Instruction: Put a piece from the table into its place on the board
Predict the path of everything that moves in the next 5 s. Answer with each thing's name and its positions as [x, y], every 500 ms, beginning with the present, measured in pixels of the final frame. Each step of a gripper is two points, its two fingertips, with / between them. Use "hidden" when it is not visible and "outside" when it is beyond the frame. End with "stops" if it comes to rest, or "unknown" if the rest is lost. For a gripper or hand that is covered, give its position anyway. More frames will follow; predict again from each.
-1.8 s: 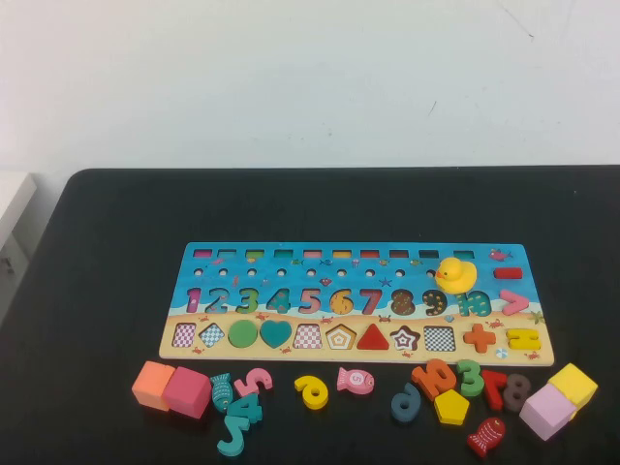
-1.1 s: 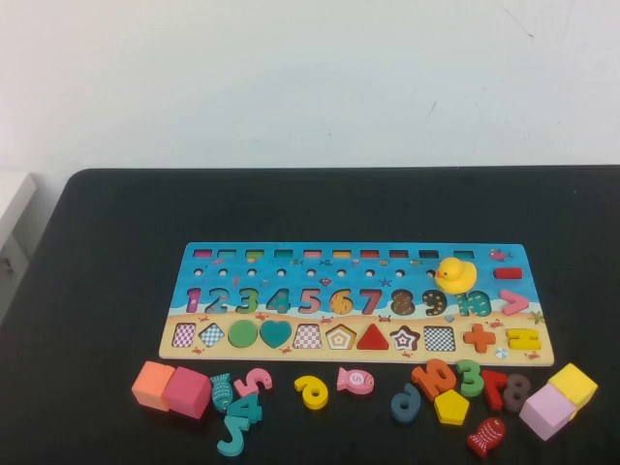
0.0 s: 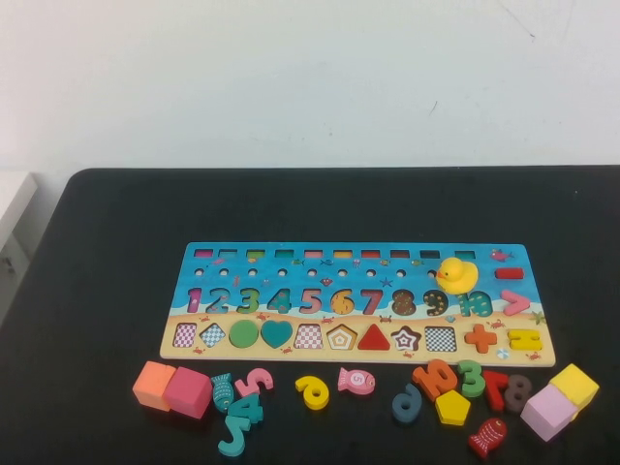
yellow pentagon piece: [451, 408] [451, 408] [451, 408] [451, 408] [451, 408] [451, 401] [449, 389] [448, 378] [409, 332] [373, 323] [343, 315]
robot's right gripper: outside outside outside [507, 381]/[508, 380] [432, 422]/[475, 401] [429, 420]/[477, 402] [429, 421]/[475, 405] [431, 381]/[462, 367] [393, 334]/[422, 320] [349, 334]/[375, 321] [327, 318]/[354, 306]

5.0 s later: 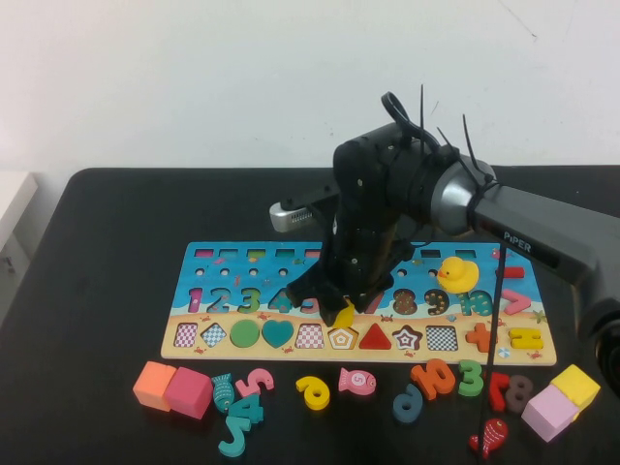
yellow pentagon piece: [343, 315] [344, 316] [345, 324] [347, 326] [345, 331] stops
robot's right gripper: [327, 318]/[354, 306] [327, 316]/[353, 304] [331, 324]/[359, 312] [330, 331]/[357, 320] [332, 330]/[360, 319] [327, 334]/[361, 321] [353, 273]/[357, 271] [437, 191]/[439, 190] [618, 301]/outside outside outside

